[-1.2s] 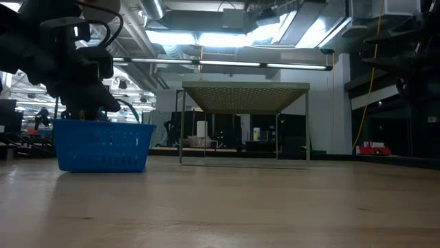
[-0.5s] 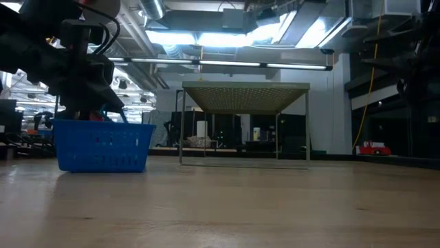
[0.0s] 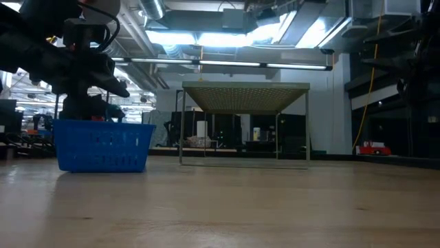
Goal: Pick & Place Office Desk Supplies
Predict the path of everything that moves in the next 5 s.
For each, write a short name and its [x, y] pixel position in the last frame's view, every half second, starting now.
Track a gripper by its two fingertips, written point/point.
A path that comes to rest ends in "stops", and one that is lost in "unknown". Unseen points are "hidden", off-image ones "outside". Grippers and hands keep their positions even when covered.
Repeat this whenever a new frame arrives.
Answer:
blue plastic basket: [103, 146] [82, 134] [100, 146] stops
teal-handled tool: [112, 118] hidden [105, 119] [107, 110] hidden hidden hidden hidden hidden hidden hidden
left gripper: [125, 115]/[129, 95] [102, 112]/[108, 85] [110, 113]/[119, 88] [110, 96]/[122, 78] [129, 85]/[137, 59] outside outside [99, 54]/[105, 12] [112, 59]/[103, 35] [116, 67]/[105, 49] [117, 77]/[104, 61]

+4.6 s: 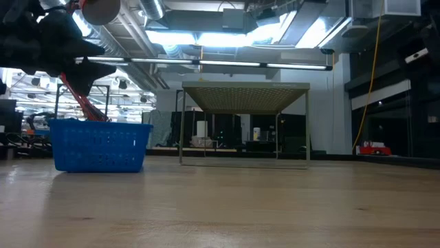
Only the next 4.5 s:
left gripper: [117, 69]/[105, 51] [117, 79]/[103, 64] stops

